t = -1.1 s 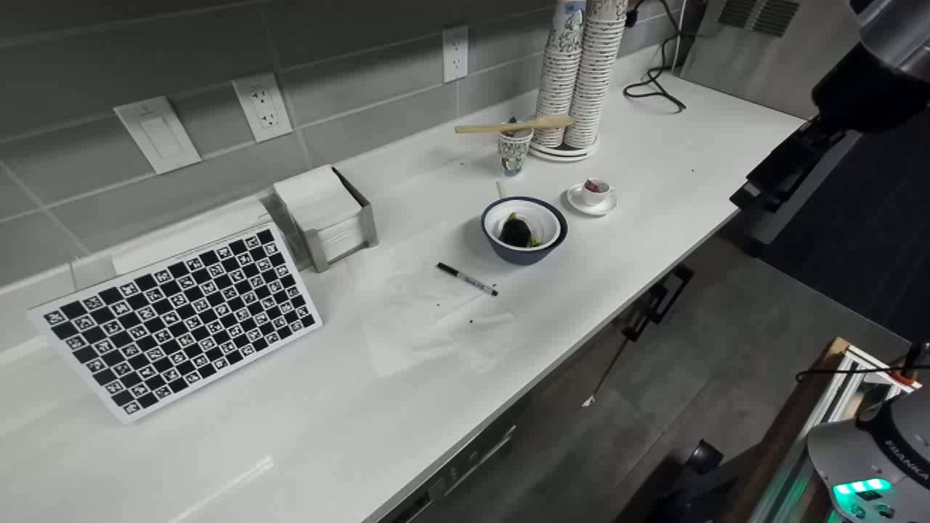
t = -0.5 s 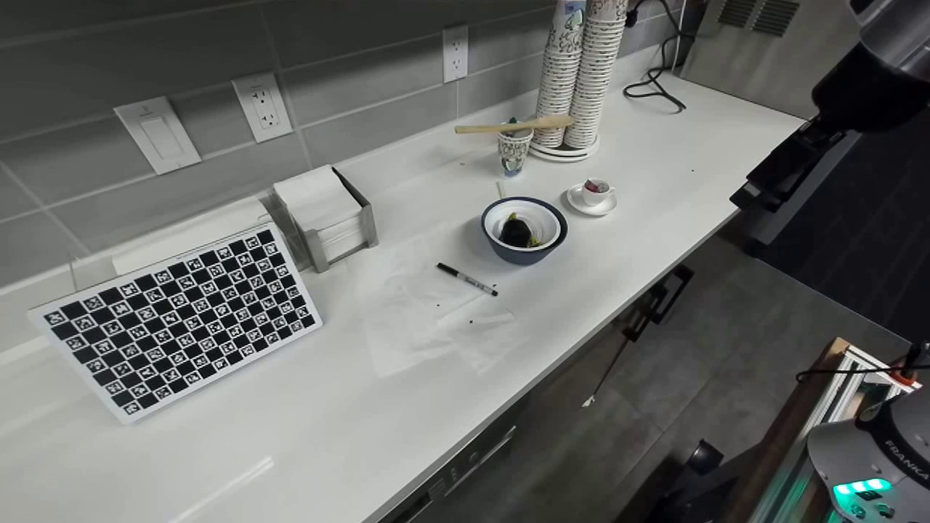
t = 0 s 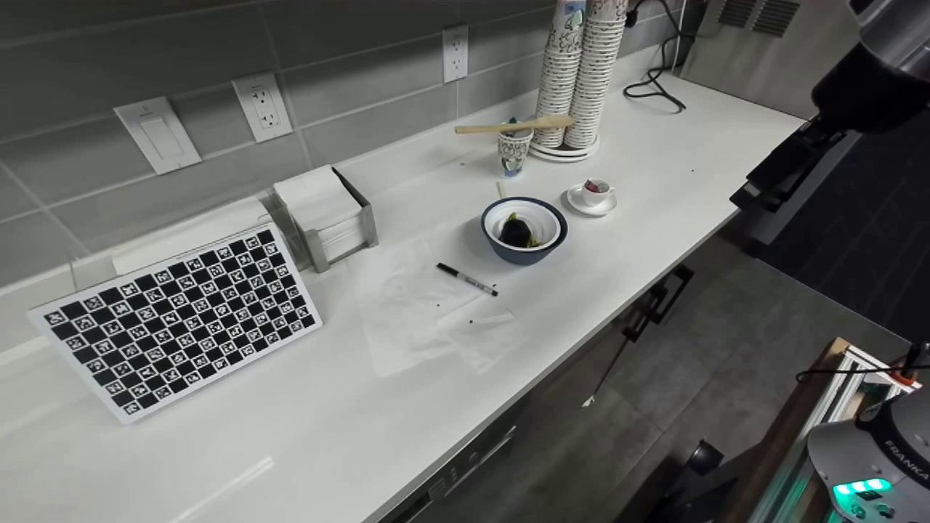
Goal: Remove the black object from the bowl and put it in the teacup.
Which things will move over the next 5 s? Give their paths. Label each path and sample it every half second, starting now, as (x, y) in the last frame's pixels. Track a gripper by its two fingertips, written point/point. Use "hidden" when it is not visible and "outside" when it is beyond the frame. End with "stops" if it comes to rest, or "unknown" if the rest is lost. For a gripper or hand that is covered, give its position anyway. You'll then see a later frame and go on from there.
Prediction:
black rounded object: (514, 232) (514, 232) (514, 232) (514, 232) (514, 232) (514, 232) (514, 232) (525, 227) (562, 181) (577, 175) (610, 159)
gripper: (774, 175)/(738, 200) (760, 162)/(720, 181) (672, 147)/(630, 162) (619, 161)/(582, 181) (576, 191)/(540, 206) (546, 220)/(512, 231) (528, 227)/(507, 233) (531, 224)/(525, 226) (574, 173)/(567, 173) (579, 173)/(572, 172) (621, 153)/(615, 152)

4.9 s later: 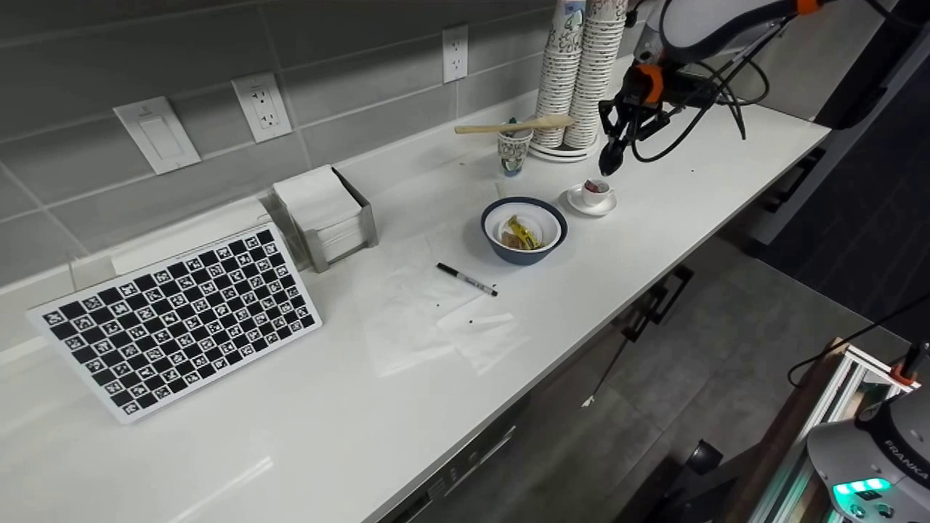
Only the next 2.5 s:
black rounded object: (610, 158) (605, 163) (601, 175) stops
gripper: (619, 154)/(612, 152) (612, 158)/(606, 156) (608, 172)/(602, 169) (616, 178)/(596, 170) (646, 170)/(605, 158) (666, 190)/(619, 184)

